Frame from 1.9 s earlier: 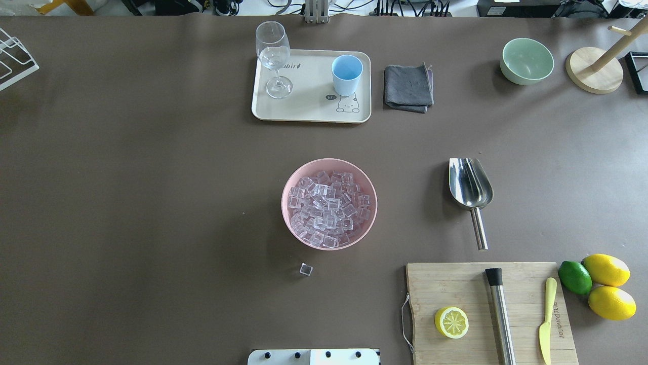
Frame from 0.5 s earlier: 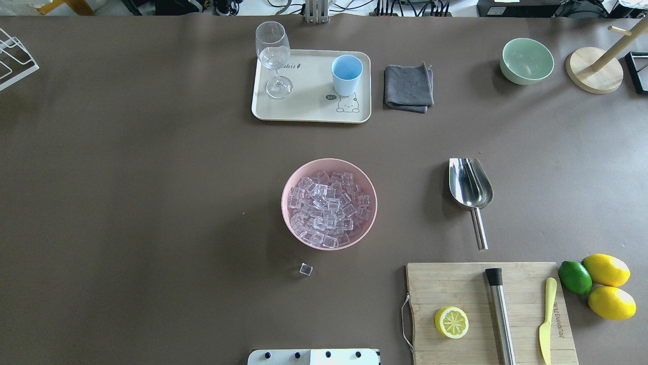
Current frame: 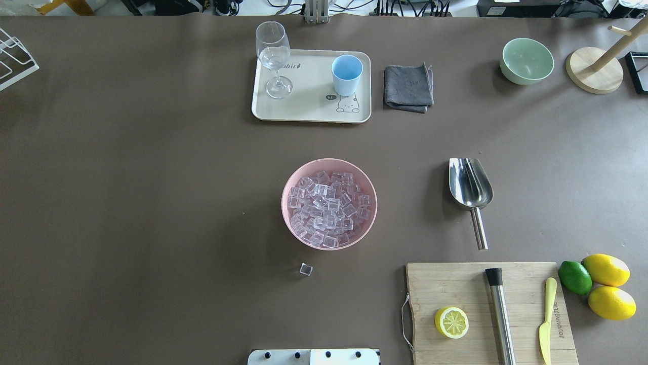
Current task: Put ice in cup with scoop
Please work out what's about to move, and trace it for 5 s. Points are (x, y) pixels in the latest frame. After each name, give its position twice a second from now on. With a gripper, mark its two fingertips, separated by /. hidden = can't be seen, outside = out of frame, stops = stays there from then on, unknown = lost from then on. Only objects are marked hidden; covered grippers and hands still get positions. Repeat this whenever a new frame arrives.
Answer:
robot's left gripper: outside outside outside outside outside (7, 142)/(33, 153) (60, 152)/(82, 168) (105, 171)/(130, 186) (152, 186)/(175, 207) (186, 202)/(206, 228) (214, 205)/(234, 234)
robot's right gripper: outside outside (575, 165)/(619, 168) (509, 204)/(549, 204) (473, 230)/(511, 230) (462, 238)/(500, 238) (461, 239)/(497, 239) (460, 238)/(490, 238) (461, 239)/(489, 239) (463, 239)/(489, 239) (472, 241)/(481, 241)

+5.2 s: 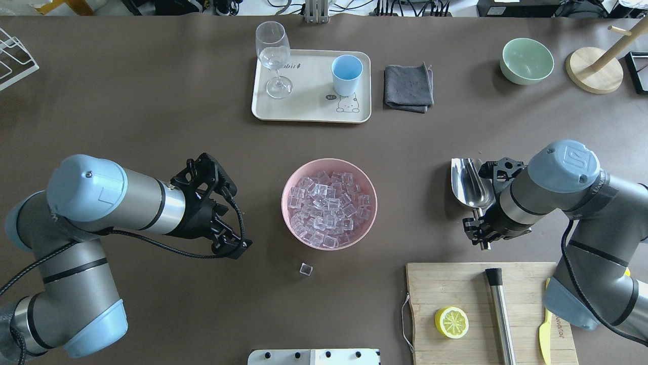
metal scoop: (475, 195) (478, 197) (502, 147) (512, 149) (519, 159) (520, 157) (519, 150) (510, 146) (472, 143) (431, 147) (408, 156)
robot's left gripper: (226, 212)/(247, 243) (234, 226)/(251, 258) (239, 220)/(251, 254) (248, 205)/(251, 243) (257, 199)/(256, 239) (263, 199)/(262, 239) (263, 199)/(263, 239) (263, 194)/(264, 234) (272, 192)/(272, 231) stops
robot's right gripper: (473, 242)/(482, 242) (482, 241)/(491, 240) (517, 196)/(526, 193) (540, 193)/(548, 188) (568, 191)/(573, 183) (582, 170)/(583, 160) (579, 160)/(579, 151) (594, 153)/(593, 142) (536, 148)/(535, 137) (488, 150)/(488, 139) (466, 161)/(468, 151)

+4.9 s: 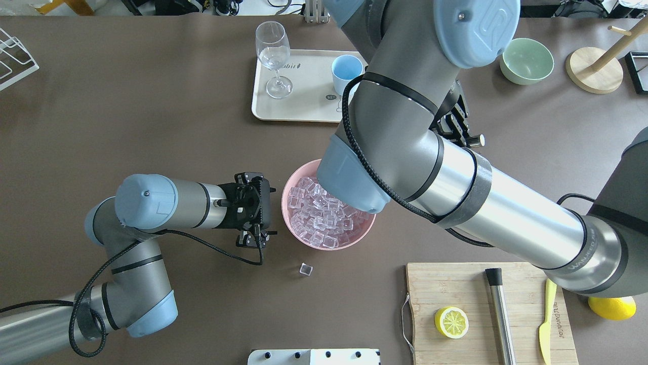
metal scoop: (410, 154) (391, 169) (375, 184) (365, 197) (360, 206) (356, 209) (353, 207) (354, 208) (357, 211) (359, 215) (364, 222)
robot's right gripper: (468, 157)/(469, 147) (454, 182)/(456, 172) (437, 196)/(440, 185) (427, 211)/(430, 201) (423, 222)/(426, 211) (416, 221)/(420, 211) (408, 219)/(410, 208) (413, 209)/(415, 199) (417, 212)/(419, 201) (412, 219)/(414, 209) (425, 224)/(426, 214)

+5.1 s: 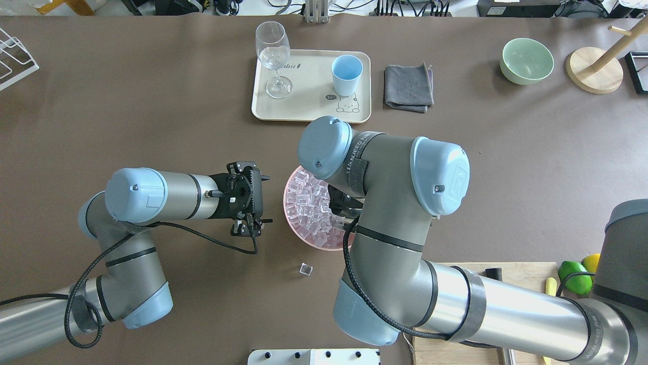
metal scoop: (364, 223) (366, 227) (367, 228) (367, 230) (369, 220) (365, 210) (362, 207) (360, 205) (355, 197) (352, 193) (348, 192)
pink bowl of ice: (331, 205) (335, 207) (336, 212) (337, 218) (337, 207) (337, 198) (336, 196) (334, 195) (330, 193) (327, 194) (324, 195)
clear ice cubes: (324, 210) (326, 212) (326, 218) (327, 224) (329, 214) (328, 205) (326, 202) (324, 200) (321, 193) (319, 189) (317, 187)
robot's right gripper: (426, 224)/(427, 214) (423, 224)/(424, 214) (421, 226)/(421, 216) (422, 234)/(422, 224) (424, 226)/(425, 216) (418, 216)/(418, 207) (413, 213)/(414, 204) (411, 212)/(412, 203) (406, 207)/(407, 198) (404, 207)/(405, 199) (399, 210)/(400, 202)

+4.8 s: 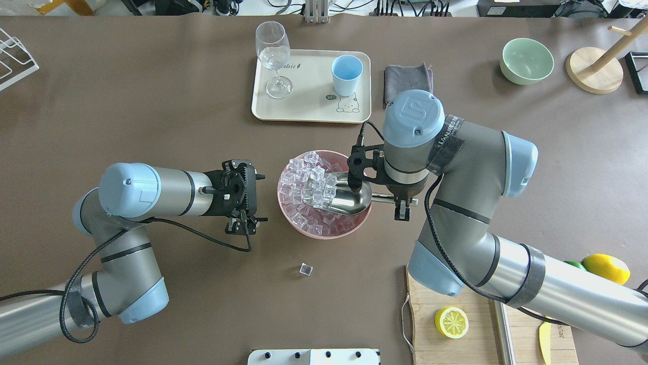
metal scoop: (349, 194) (346, 189) (343, 184) (348, 172) (363, 151) (375, 126) (380, 104) (385, 81) (385, 72) (377, 75) (373, 80)
clear ice cubes: (317, 189) (318, 184) (319, 180) (329, 169) (346, 145) (360, 119) (367, 96) (373, 73) hidden hidden hidden
robot's right gripper: (401, 210)/(401, 201) (397, 210)/(397, 201) (394, 206)/(394, 197) (398, 196)/(399, 187) (411, 184)/(414, 176) (426, 175)/(431, 168) (442, 161)/(449, 155) (422, 127)/(430, 123) (396, 106)/(405, 102) (386, 103)/(396, 100) (390, 114)/(399, 110)

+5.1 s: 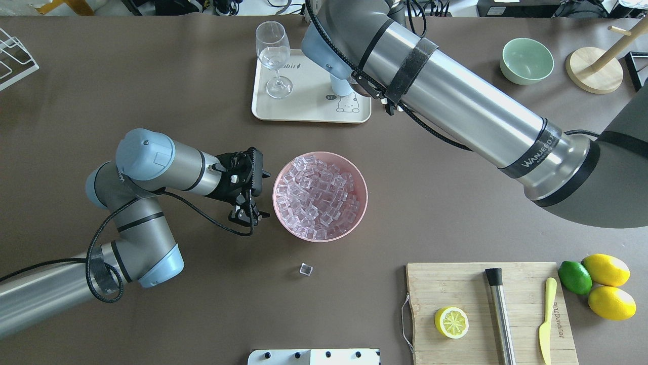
metal scoop: (373, 81) (374, 86) (375, 86) (380, 90) (414, 101) (465, 122) (505, 152) (493, 177) (488, 196) stops
robot's left gripper: (268, 179)/(267, 215) (270, 177)/(269, 213) (270, 177)/(269, 213) (270, 177)/(269, 213) (269, 176)/(267, 212) (268, 176)/(266, 212) (264, 177)/(262, 214) (259, 177)/(257, 214) (243, 173)/(242, 209) (219, 172)/(217, 207) (185, 160)/(185, 196)
robot's right gripper: (391, 116)/(401, 112) (397, 121)/(407, 118) (397, 122)/(407, 118) (403, 126)/(412, 122) (433, 142)/(443, 138) (484, 179)/(494, 176) (515, 207)/(525, 207) (489, 230)/(499, 231) (484, 245)/(492, 245) stops

